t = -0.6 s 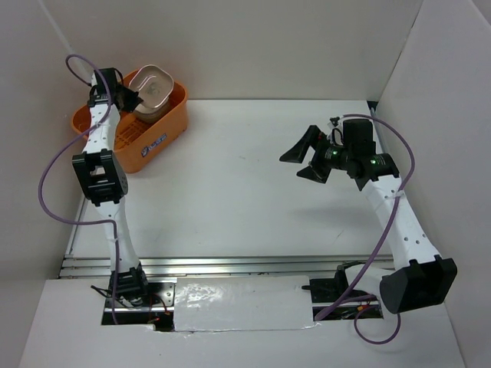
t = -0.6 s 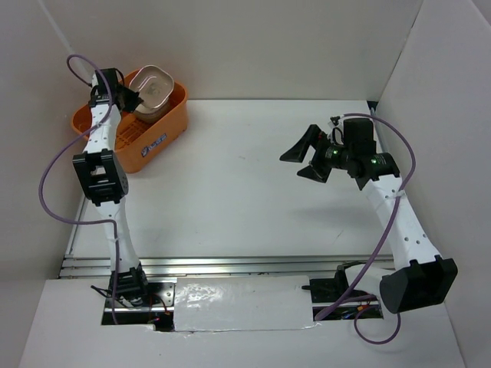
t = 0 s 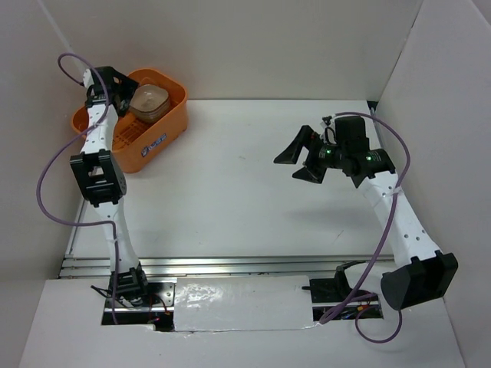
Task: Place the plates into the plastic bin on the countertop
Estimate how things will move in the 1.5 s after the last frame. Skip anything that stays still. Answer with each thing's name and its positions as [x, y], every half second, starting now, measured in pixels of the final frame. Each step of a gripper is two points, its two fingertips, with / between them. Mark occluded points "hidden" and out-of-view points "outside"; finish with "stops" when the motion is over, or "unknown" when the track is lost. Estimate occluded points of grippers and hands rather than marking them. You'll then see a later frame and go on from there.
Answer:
robot's left gripper: [128, 105]/[137, 85] [91, 103]/[113, 83] [94, 204]/[121, 186] unknown
robot's right gripper: [275, 160]/[293, 174] [301, 143]/[326, 156] [371, 158]/[402, 174] unknown

